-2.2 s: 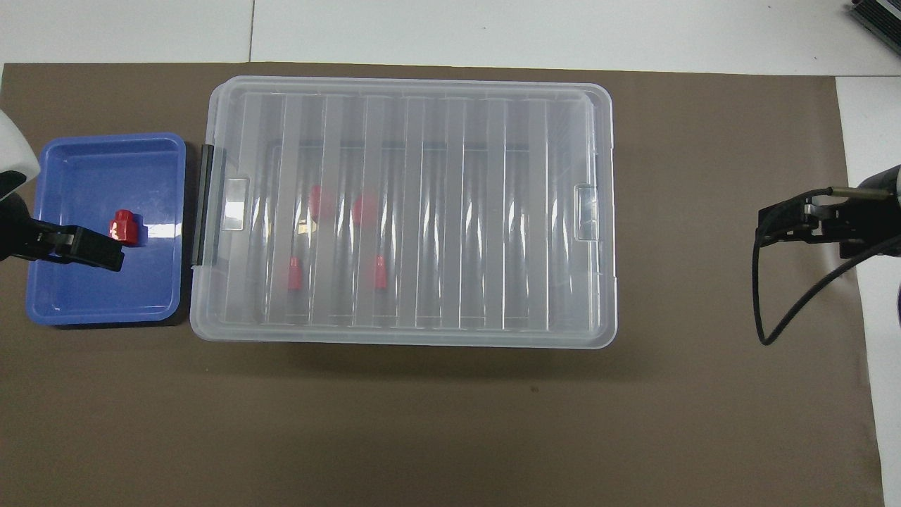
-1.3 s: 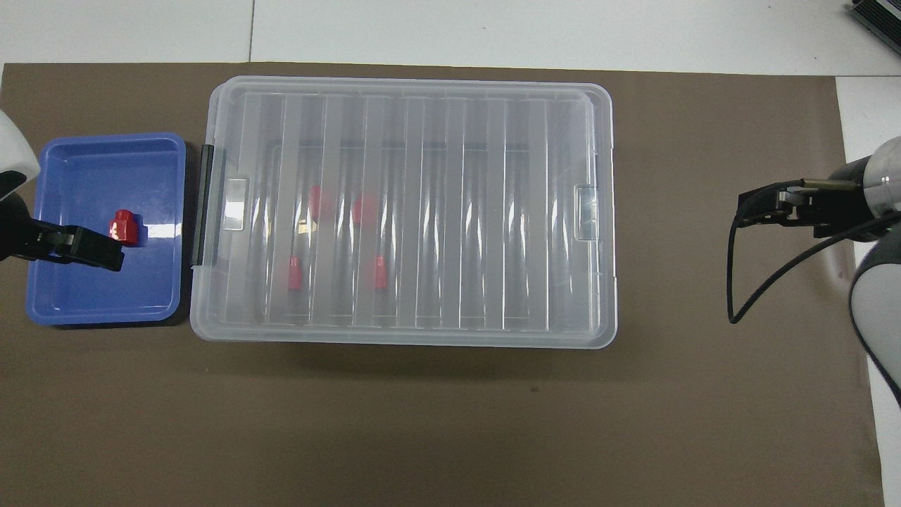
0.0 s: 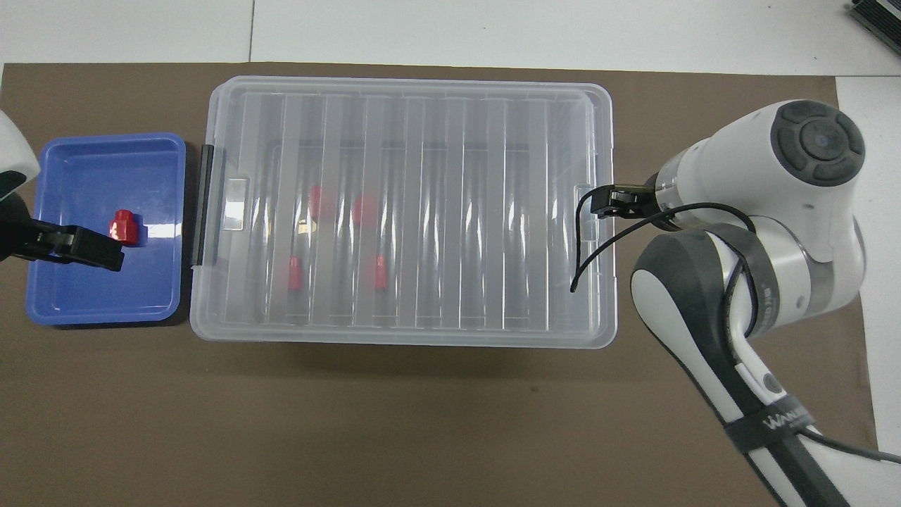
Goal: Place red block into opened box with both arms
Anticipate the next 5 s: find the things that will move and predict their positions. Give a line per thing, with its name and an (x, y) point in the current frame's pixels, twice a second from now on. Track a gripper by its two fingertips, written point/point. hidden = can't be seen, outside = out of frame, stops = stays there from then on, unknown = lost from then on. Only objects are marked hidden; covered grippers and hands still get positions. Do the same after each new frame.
clear plastic lid: (407, 211) (407, 211) (430, 210) (481, 211) (530, 212) (566, 214) stops
robot's left gripper: (113, 259)/(33, 250) (113, 259)/(33, 250) (113, 259)/(33, 250) (113, 259)/(33, 250) (91, 245)/(10, 241) (96, 217)/(25, 219) (138, 211)/(78, 213) (122, 214)/(64, 220) (147, 218)/(95, 221) (142, 222)/(90, 223) (145, 228)/(97, 229)
robot's right gripper: (667, 218)/(611, 210) (658, 219)/(603, 212) (680, 213)/(624, 209) (733, 206)/(677, 209) (789, 204)/(734, 214) (815, 204)/(760, 219) (816, 202)/(760, 218) (820, 218)/(756, 225) (789, 228)/(719, 226) (815, 226)/(736, 217) (825, 230)/(746, 221)

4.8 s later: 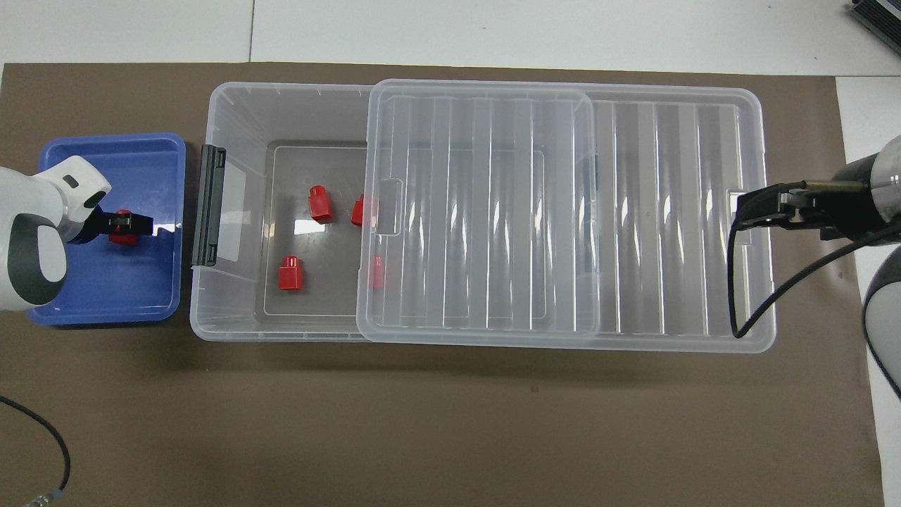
red block: (124, 227) (124, 227) (113, 222) (140, 202) (254, 199) (289, 215) (309, 233) (318, 240) (326, 245) stops
robot's left gripper: (144, 226)/(94, 227) (139, 229)/(112, 229) (126, 225)/(107, 225) (143, 194)/(121, 201) (278, 191)/(256, 201) (299, 205)/(281, 214) (317, 225)/(300, 234) (322, 234)/(305, 241) (330, 236)/(314, 243) (337, 244)/(321, 251) (339, 246)/(320, 253)
robot's right gripper: (822, 230)/(742, 221) (833, 230)/(753, 220) (839, 240)/(759, 229) (842, 245)/(761, 233) (848, 244)/(767, 234) (847, 245)/(767, 235) (847, 244)/(767, 234) (852, 234)/(773, 222) (865, 225)/(792, 215) (839, 217)/(818, 214) (814, 215)/(813, 215)

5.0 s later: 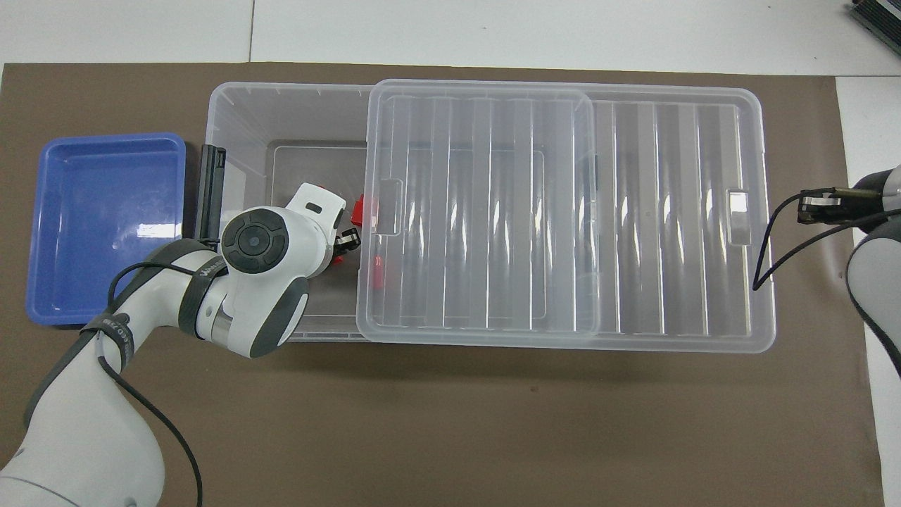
clear plastic lid: (565, 214) (565, 214) (565, 214) (557, 214) (532, 214) (497, 212) (467, 211) (440, 211) (416, 211) (407, 211) (407, 211)
robot's left gripper: (339, 245)/(320, 253) (343, 247)/(310, 260) (330, 232)/(294, 246) (266, 209)/(210, 226) (125, 218)/(48, 222) (149, 238)/(69, 235) (128, 259)/(45, 249) (129, 261)/(46, 251) (124, 252)/(45, 245) (130, 249)/(51, 242) (145, 251)/(66, 241)
robot's right gripper: (813, 215)/(812, 214) (799, 214)/(798, 214) (786, 212)/(786, 212) (765, 211)/(764, 211) (748, 215)/(748, 215) (709, 220)/(709, 220) (680, 223)/(680, 223) (654, 227)/(654, 228) (632, 237)/(631, 237) (623, 240)/(623, 240) (645, 230)/(645, 230)

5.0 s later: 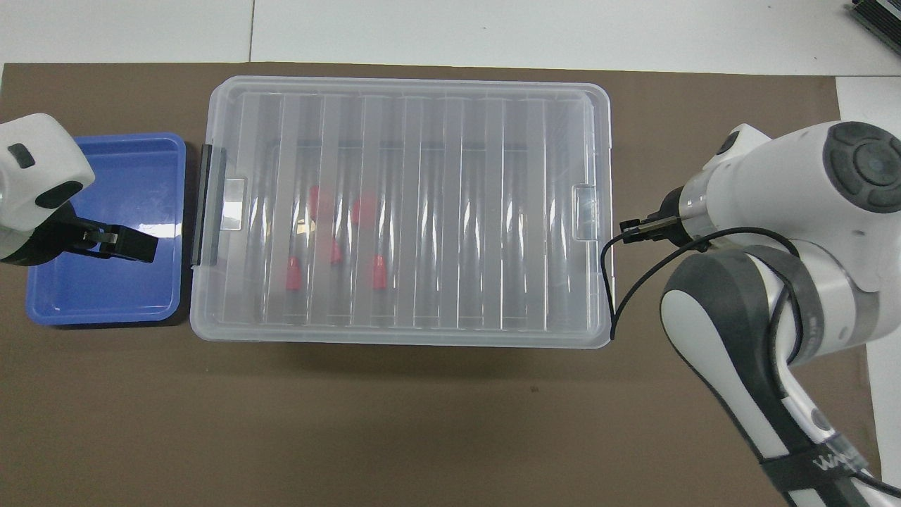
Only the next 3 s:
robot's left gripper: (144, 251)/(66, 241) (138, 250)/(60, 241) (135, 250)/(57, 241) (135, 250)/(56, 241) (125, 249)/(45, 242) (119, 237)/(39, 230) (117, 230)/(35, 223)
robot's right gripper: (640, 231)/(640, 231) (708, 229)/(708, 229) (729, 222)/(728, 222) (774, 212)/(744, 211) (851, 228)/(770, 219) (861, 249)/(780, 238) (858, 256)/(776, 245)

